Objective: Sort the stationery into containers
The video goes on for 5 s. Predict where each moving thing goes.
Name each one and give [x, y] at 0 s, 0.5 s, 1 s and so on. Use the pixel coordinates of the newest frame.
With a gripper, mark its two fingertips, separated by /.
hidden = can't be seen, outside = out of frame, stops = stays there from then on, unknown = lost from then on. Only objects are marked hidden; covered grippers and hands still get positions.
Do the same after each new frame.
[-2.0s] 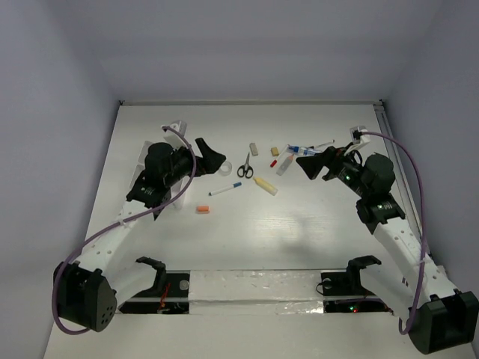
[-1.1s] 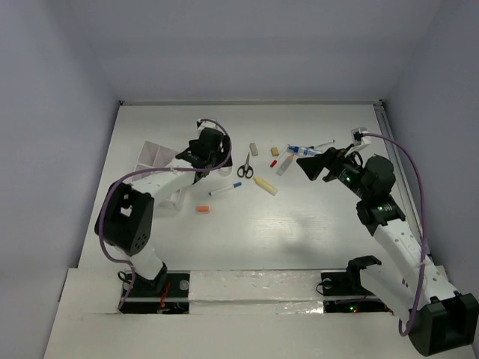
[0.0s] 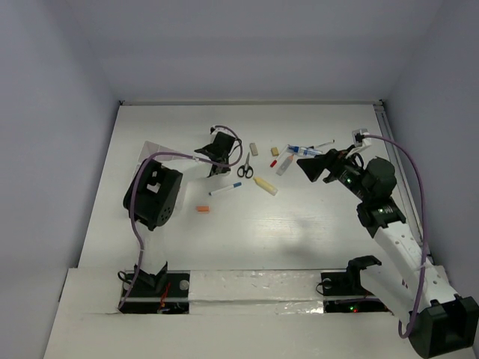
robot's left gripper: [219, 167]/[220, 167] [200, 136]/[201, 136] [141, 149]/[143, 148] [135, 147]/[136, 147] [138, 144]/[139, 144] [139, 144]/[140, 145] [140, 150]/[142, 151] [136, 149]/[146, 151] [135, 128]/[154, 130] [160, 123]/[187, 120] [178, 159]/[206, 160]
robot's right gripper: [297, 160]/[313, 156] [294, 161]/[309, 158] [293, 163]/[306, 158] [292, 166]/[304, 160] [292, 165]/[305, 159] [293, 165]/[305, 159] [293, 165]/[306, 159] [293, 166]/[306, 159] [292, 166]/[306, 159] [287, 168]/[300, 164] [275, 162]/[290, 160]

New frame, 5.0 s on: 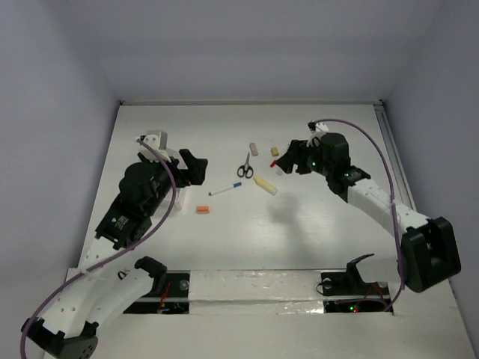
grey eraser: [254, 149] [254, 149] [254, 149] [255, 148] [196, 129] [156, 144] [162, 150] [161, 151] hidden hidden hidden
robot's left gripper: [178, 159]/[206, 160] [175, 164]/[201, 170] [171, 162]/[198, 169] [172, 163]/[198, 170] [171, 162]/[198, 170] stops
robot's right gripper: [275, 162]/[290, 160] [259, 144]/[270, 143] [251, 145]/[261, 143] [254, 145]/[256, 145] [193, 126]/[196, 125] [156, 144]/[158, 143] [163, 150]/[165, 150] [160, 152]/[163, 151] [157, 154]/[164, 151] [239, 133]/[247, 132] [273, 141]/[283, 139]

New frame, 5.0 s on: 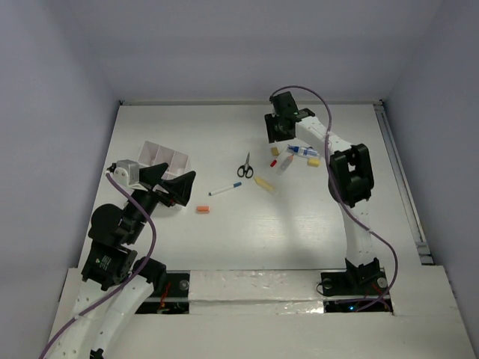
small tan eraser: [275, 151] [275, 151] [266, 147] [230, 145] [172, 151] [158, 153] hidden hidden hidden hidden hidden
robot's right gripper: [273, 141]/[283, 139] [272, 149]/[279, 147] [270, 149]/[274, 148] [208, 135]/[212, 134] [159, 150]/[162, 148] [156, 154]/[159, 151] [156, 154]/[163, 151] [236, 144]/[242, 143] [241, 168]/[245, 166] [235, 173]/[239, 170] [237, 175]/[240, 172]

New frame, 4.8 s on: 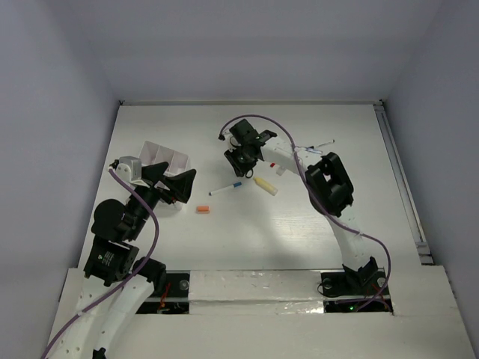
black-handled scissors: [245, 168] [245, 163] [237, 155] [232, 148] [228, 152] [225, 158] [225, 159] [222, 159] [217, 156] [192, 150] [180, 150]
robot's left gripper: [168, 162]/[195, 168] [168, 162]/[195, 168] [168, 162]/[195, 168] [179, 161]/[202, 165] [206, 159]/[219, 157] [215, 156]/[223, 154] [221, 155]/[225, 153] [225, 152]/[226, 152] [215, 147]/[216, 147] [184, 138]/[185, 138] [174, 137]/[175, 137]
robot's right gripper: [237, 176]/[241, 173] [239, 172]/[239, 171] [233, 166]/[233, 166] [223, 147]/[223, 147] [227, 167]/[227, 167] [223, 172]/[223, 172] [223, 173]/[223, 173] [222, 174]/[222, 174] [226, 183]/[235, 172] [251, 200]/[260, 189] [252, 200]/[260, 190]

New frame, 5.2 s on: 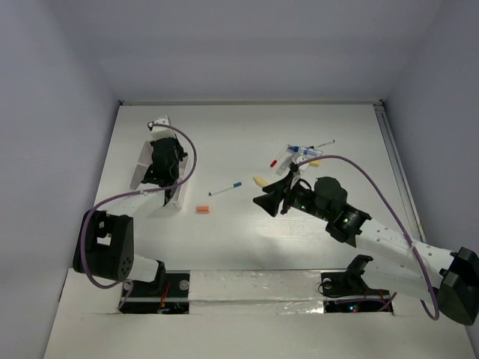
black-handled scissors: [178, 151] [180, 155] [180, 164] hidden [180, 166] stops
robot's left gripper: [173, 139]/[175, 139] [173, 149]/[175, 148] [168, 152]/[180, 149] [176, 130]/[197, 126] [172, 146]/[197, 148] [167, 161]/[195, 168] [167, 167]/[195, 177] [168, 166]/[196, 175] stops
robot's right gripper: [252, 199]/[261, 189] [255, 196]/[264, 187] [257, 194]/[266, 185] [257, 193]/[266, 186] [266, 182]/[277, 178] [272, 146]/[283, 142] [290, 143]/[303, 136] [295, 155]/[306, 147] [297, 155]/[305, 149] [297, 157]/[306, 150] [301, 154]/[307, 150]

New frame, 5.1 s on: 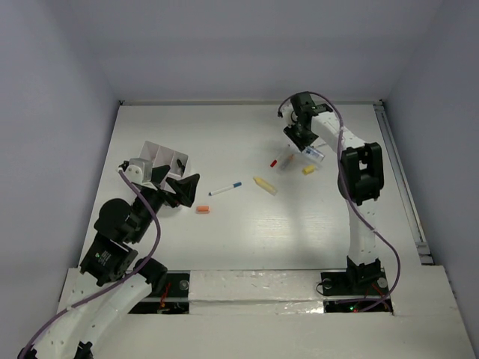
clear bottle with blue cap: [309, 151] [230, 139] [157, 164] [138, 164] [139, 169] [141, 177] [144, 185] stops
robot's left gripper: [171, 165]/[199, 174] [156, 164]/[186, 171] [138, 165]/[169, 170] [137, 165]/[168, 170] [137, 165]/[168, 171] [139, 165]/[170, 170] [139, 165]/[170, 170] [140, 166]/[171, 172] stops
robot's right gripper: [301, 150]/[307, 145] [221, 135]/[227, 129] [142, 166]/[146, 160] [124, 159]/[129, 153] [128, 165]/[133, 159] [130, 172]/[139, 162] [172, 165]/[172, 164] [229, 197]/[243, 192] [222, 193]/[237, 189] [219, 181]/[232, 178] [221, 182]/[230, 178]

